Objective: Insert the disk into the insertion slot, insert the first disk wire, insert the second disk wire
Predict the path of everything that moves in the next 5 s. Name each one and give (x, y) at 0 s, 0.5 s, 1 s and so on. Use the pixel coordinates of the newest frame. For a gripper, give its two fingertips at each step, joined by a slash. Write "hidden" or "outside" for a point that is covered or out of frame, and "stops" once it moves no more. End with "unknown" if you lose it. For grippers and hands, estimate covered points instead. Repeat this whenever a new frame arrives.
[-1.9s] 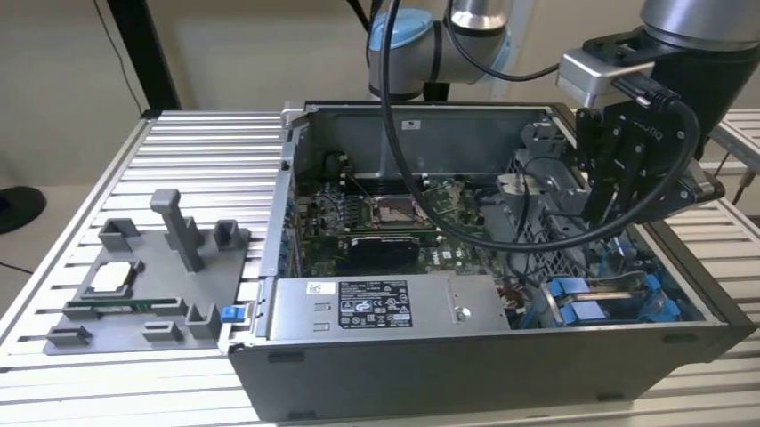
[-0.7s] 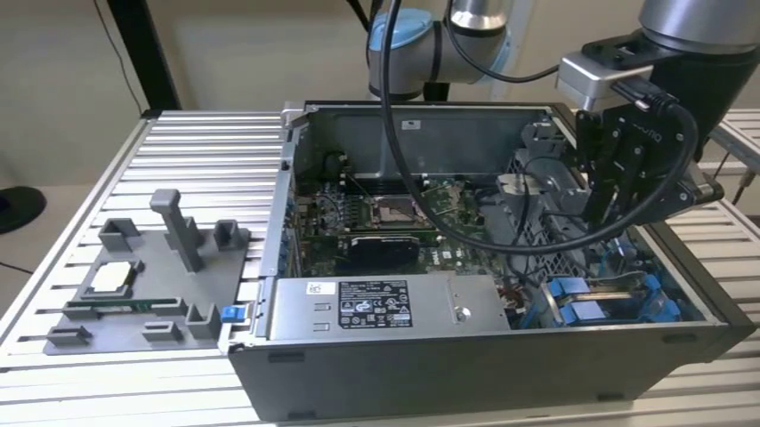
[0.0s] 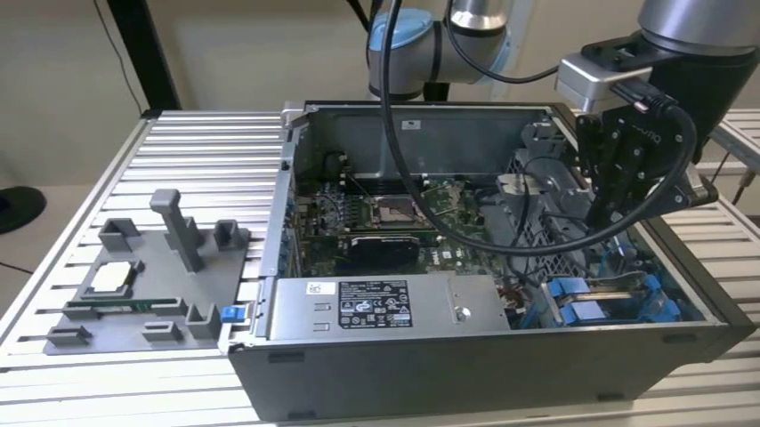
gripper: (601, 226)/(601, 226) (601, 227)/(601, 227) (601, 227)/(601, 227) (601, 228)/(601, 228) (603, 232)/(603, 232) (606, 237)/(606, 237) (607, 241)/(607, 241) (608, 244)/(608, 244) (609, 248)/(609, 248) (610, 251)/(610, 251) (610, 254)/(610, 254)

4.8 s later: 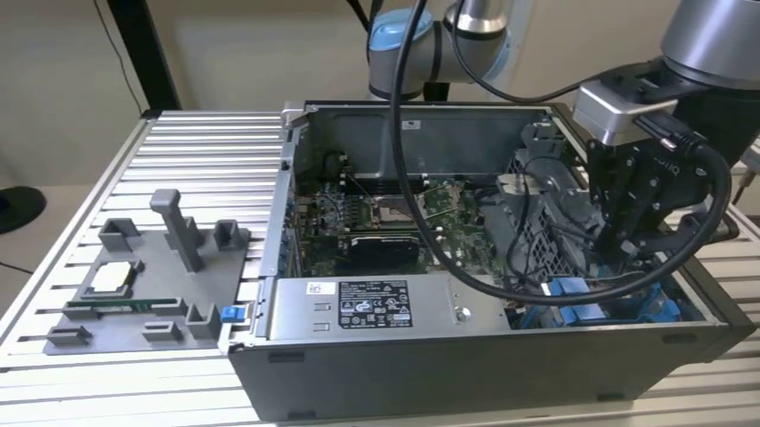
gripper: (610, 253)/(610, 253) (611, 255)/(611, 255) (611, 257)/(611, 257) (611, 258)/(611, 258) (611, 260)/(611, 260) (610, 262)/(610, 262) (609, 264)/(609, 264) (607, 265)/(607, 265) stops

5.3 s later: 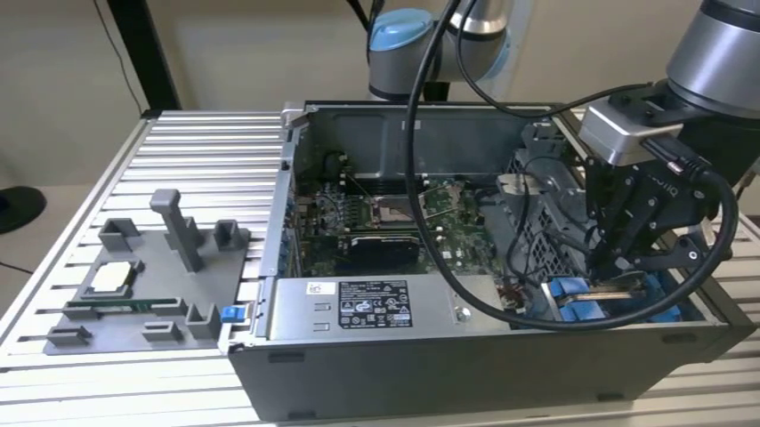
black disk cable with blue connector: (585, 259) (585, 259) (587, 257) (592, 254) (597, 251) (602, 249) stops
gripper: (603, 268)/(603, 268) (603, 268)/(603, 268) (604, 268)/(604, 268) (614, 269)/(614, 269) (623, 271)/(623, 271) stops

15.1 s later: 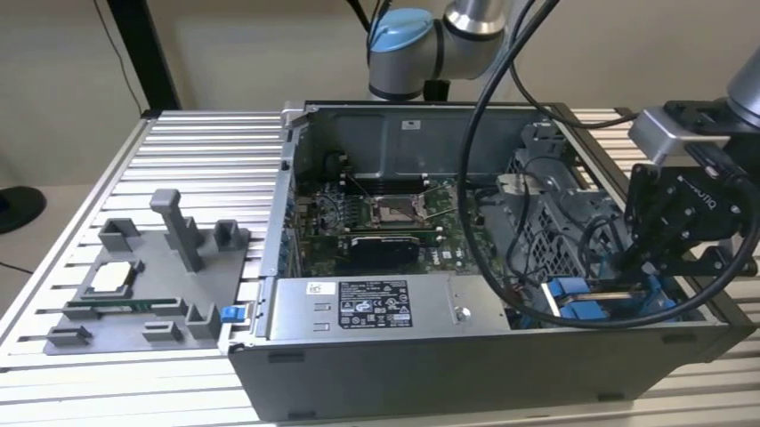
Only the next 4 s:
gripper: (629, 272)/(629, 272) (628, 271)/(628, 271) (628, 271)/(628, 271) (627, 271)/(627, 271) (625, 273)/(625, 273) (623, 277)/(623, 277) (622, 277)/(622, 277) (609, 238)/(652, 306) (609, 238)/(653, 306)

